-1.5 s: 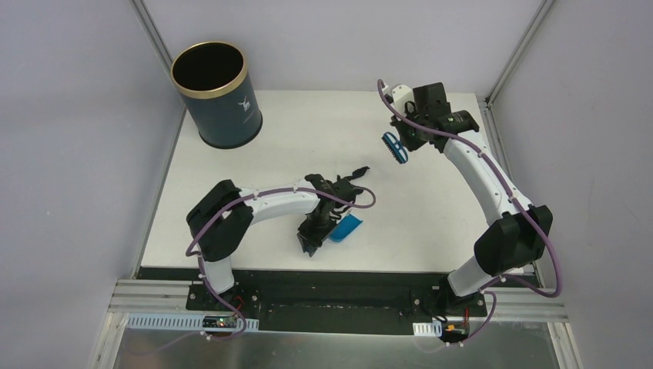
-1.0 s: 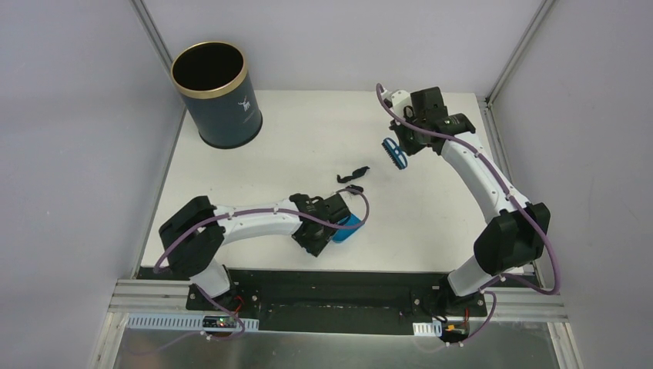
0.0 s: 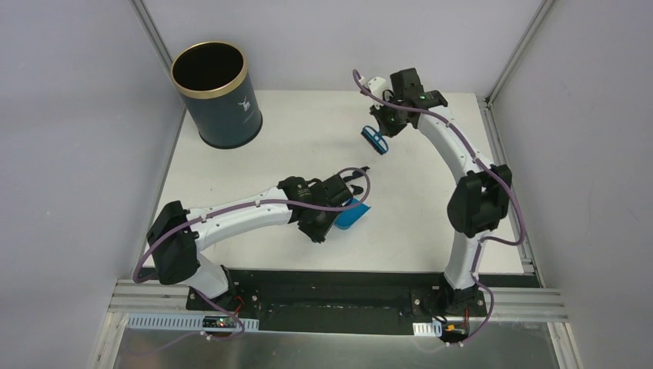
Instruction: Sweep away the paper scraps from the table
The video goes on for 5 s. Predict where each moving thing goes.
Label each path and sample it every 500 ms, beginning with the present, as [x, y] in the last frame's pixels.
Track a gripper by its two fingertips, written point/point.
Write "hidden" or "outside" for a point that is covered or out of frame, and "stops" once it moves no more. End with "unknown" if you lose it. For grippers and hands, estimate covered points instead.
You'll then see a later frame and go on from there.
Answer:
blue dustpan: [344, 215] [341, 220] [338, 225] [338, 226] [336, 222] [340, 216] [345, 210] [329, 175] [297, 123] [269, 81] [250, 58]
blue hand brush: [377, 138] [366, 158] [356, 178] [352, 193] [352, 200] [375, 196] [399, 192] [395, 199] stops
long black paper scrap: [353, 174] hidden hidden hidden hidden hidden hidden hidden [287, 93] [276, 73] [255, 51]
small black paper scrap: [355, 189] hidden hidden hidden hidden hidden hidden hidden [283, 97] [272, 78] [252, 57]
robot's left gripper: [316, 237]/[320, 240] [308, 247]/[312, 250] [312, 244]/[316, 247] [311, 246]/[315, 249] [309, 244]/[312, 246] [311, 242]/[314, 245] [316, 235]/[319, 238] [309, 203]/[313, 205] [278, 154]/[283, 155] [258, 120]/[263, 120] [255, 94]/[259, 93]
robot's right gripper: [382, 132]/[382, 132] [365, 141]/[365, 141] [356, 172]/[357, 172] [352, 194]/[352, 193] [358, 186]/[358, 186] [384, 158]/[384, 158] [417, 182]/[417, 182] [414, 190]/[414, 190] stops

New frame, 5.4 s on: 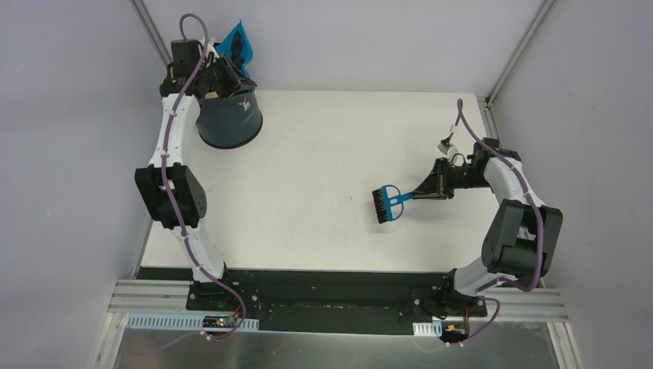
blue dustpan: [236, 51] [200, 36] [196, 39] [243, 95] [290, 153] [321, 197] [321, 212] stops
blue hand brush: [392, 202] [392, 202] [392, 202] [392, 202] [392, 202] [389, 204] [380, 217] [367, 238] [364, 246] stops
robot's left gripper: [253, 85]/[255, 82] [229, 53]/[228, 50] [225, 53]/[222, 51] [254, 50]/[253, 48] [312, 152]/[315, 153] [297, 223]/[300, 225] [296, 232]/[299, 234] [295, 232]/[302, 236] [286, 205]/[296, 211] [284, 205]/[296, 211] [278, 203]/[295, 211]
robot's right gripper: [412, 195]/[412, 195] [412, 195]/[412, 195] [412, 195]/[412, 195] [413, 195]/[413, 195] [412, 195]/[413, 195] [411, 196]/[411, 196] [401, 203]/[401, 203] [383, 220]/[383, 220] [377, 229]/[378, 229] [383, 228]/[391, 229] [396, 206]/[418, 206]

